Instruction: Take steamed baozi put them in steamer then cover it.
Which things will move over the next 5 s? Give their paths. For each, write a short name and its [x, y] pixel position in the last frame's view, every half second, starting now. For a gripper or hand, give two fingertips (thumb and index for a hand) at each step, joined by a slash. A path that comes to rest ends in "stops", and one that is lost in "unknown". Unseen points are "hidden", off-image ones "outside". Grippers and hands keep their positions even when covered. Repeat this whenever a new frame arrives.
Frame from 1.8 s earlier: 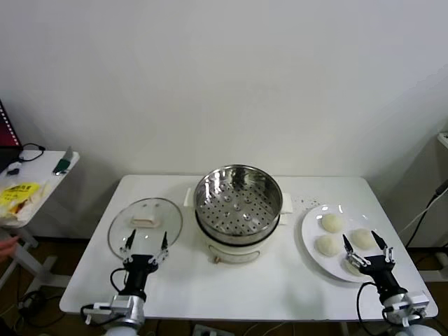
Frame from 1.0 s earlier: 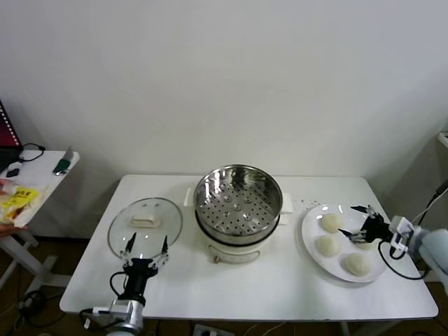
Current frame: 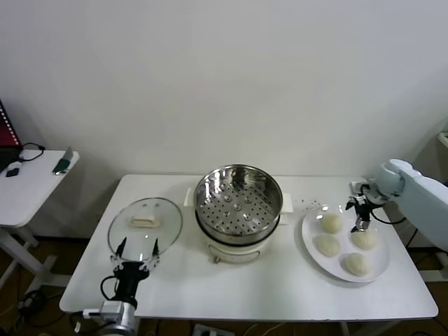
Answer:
white baozi: [332, 223] [332, 223] [331, 223] [330, 219] [308, 186] [281, 163] [243, 181] [236, 193] stops
plastic food bag with yellow label: hidden hidden hidden hidden hidden hidden [10, 184] [18, 183] [19, 186] stops
human hand: outside outside outside outside outside outside [11, 192]/[16, 197] [15, 200]/[25, 204] outside outside outside
robot's left gripper: [125, 237]/[155, 238] [122, 238]/[152, 237] [120, 240]/[150, 239] [116, 244]/[147, 242] [118, 247]/[149, 246] [124, 248]/[155, 249] [121, 249]/[152, 251] [120, 254]/[150, 256] stops
robot's right gripper: [345, 211]/[350, 233] [335, 213]/[341, 234] [333, 215]/[338, 233] [332, 207]/[338, 223] [311, 165]/[325, 181] [263, 158]/[283, 167] [230, 182]/[251, 185] [226, 192]/[249, 193] [232, 178]/[256, 182] [284, 168]/[301, 189] [327, 209]/[336, 234]

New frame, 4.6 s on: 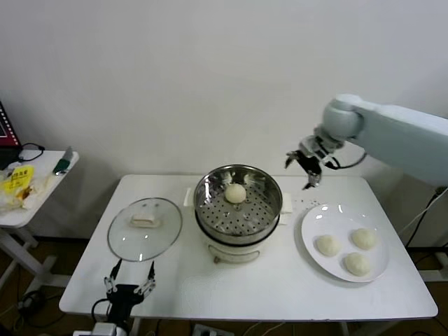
white baozi: [328, 245] [328, 245] [328, 245] [328, 243] [329, 240] [321, 203] [278, 174] [235, 183] [222, 202] [219, 211] [219, 211]
robot's left gripper: [120, 258]/[152, 260] [119, 258]/[151, 259] [119, 261]/[151, 262] [120, 263]/[151, 265] [117, 265]/[149, 266] [121, 265]/[153, 267] [130, 264]/[161, 267] [130, 261]/[161, 264] [130, 262]/[160, 265] [130, 261]/[161, 264] [132, 258]/[162, 261]
robot's right gripper: [298, 174]/[312, 197] [330, 216]/[338, 241] [333, 233]/[338, 257] [328, 235]/[332, 258] [329, 237]/[332, 256] [322, 193]/[324, 211] [277, 158]/[278, 176] [232, 180]/[233, 198] [221, 202]/[223, 220] [222, 197]/[226, 220] [268, 181]/[275, 204]

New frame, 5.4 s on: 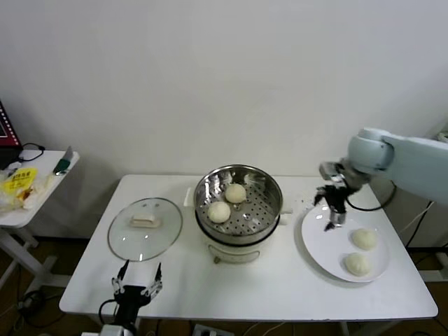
white baozi: [358, 264] [358, 264] [358, 264] [356, 262] [351, 246] [324, 203] [279, 189] [254, 204] [244, 220] [242, 223] [242, 223]
robot's left gripper: [128, 258]/[159, 261] [128, 263]/[159, 265] [126, 270]/[157, 272] [123, 273]/[154, 274] [122, 273]/[153, 274] [124, 273]/[155, 274] [120, 279]/[151, 279] [115, 280]/[147, 281] [113, 281]/[145, 281] [113, 281]/[145, 281] [117, 274]/[149, 275]
robot's right gripper: [322, 210]/[331, 235] [356, 245]/[367, 271] [359, 251]/[369, 277] [356, 254]/[365, 275] [353, 246]/[362, 265] [320, 189]/[337, 202] [267, 179]/[288, 184] [240, 212]/[262, 212] [234, 225]/[257, 223] [234, 208]/[261, 209] [280, 169]/[298, 189]

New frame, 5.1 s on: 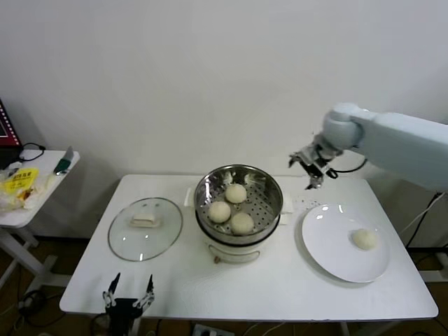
white baozi: [364, 239] [364, 239] [364, 239] [364, 239] [365, 238] [346, 211] [323, 177] [284, 170] [264, 185] [262, 201] [262, 204]
robot's left gripper: [119, 273]/[150, 274] [117, 272]/[149, 273] [117, 273]/[149, 274] [119, 273]/[150, 274] [118, 273]/[150, 274] [119, 273]/[151, 274] [127, 270]/[158, 271] [137, 261]/[168, 265] stops
robot's right gripper: [295, 170]/[310, 192] [351, 208]/[360, 232] [368, 226]/[376, 249] [367, 229]/[374, 251] [367, 231]/[373, 250] [365, 224]/[370, 242] [325, 172]/[328, 189] [284, 154]/[287, 171] [267, 177]/[271, 195] [268, 195]/[272, 212] [263, 190]/[267, 211]

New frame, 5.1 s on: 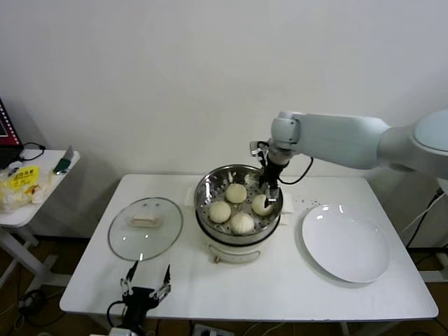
glass lid with white handle: [145, 229] [145, 229] [145, 229] [145, 229] [145, 229] [145, 229] [145, 229] [145, 229] [143, 229] [135, 225] [118, 211]
robot's left gripper: [137, 260]/[168, 264] [134, 255]/[165, 259] [127, 240]/[158, 246] [121, 227]/[150, 238] [125, 216]/[138, 235] [139, 209]/[143, 227] [144, 203]/[146, 221] [145, 196]/[147, 213] [146, 201]/[147, 211] [141, 205]/[141, 206] [123, 189]/[124, 190]
robot's right gripper: [263, 187]/[268, 208] [271, 162]/[274, 185] [283, 142]/[273, 166] [310, 142]/[290, 159] [341, 174]/[316, 183] [359, 208]/[332, 213] [367, 220]/[340, 224] [368, 227]/[340, 231] [367, 228]/[339, 233] [369, 227]/[342, 233] [370, 224]/[343, 230]

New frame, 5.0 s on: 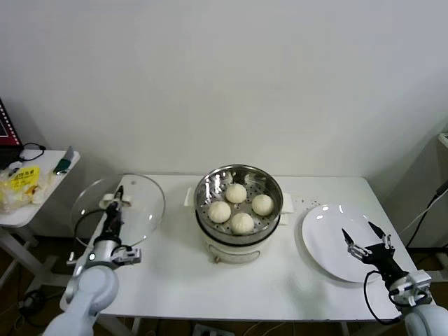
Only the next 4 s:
glass lid with white handle: [118, 211] [136, 188] [195, 187] [226, 191] [237, 198] stops
robot's left gripper: [123, 189]/[124, 190] [132, 161]/[132, 163] [192, 157]/[192, 159] [232, 163]/[232, 165] [241, 167]/[241, 169] [239, 172]/[239, 174] [239, 173]/[239, 175] [233, 168]/[235, 184] [212, 168]/[222, 189]
robot's right gripper: [370, 224]/[343, 230] [360, 219]/[334, 225] [363, 215]/[337, 222] [372, 218]/[345, 224] [376, 219]/[349, 225] stops

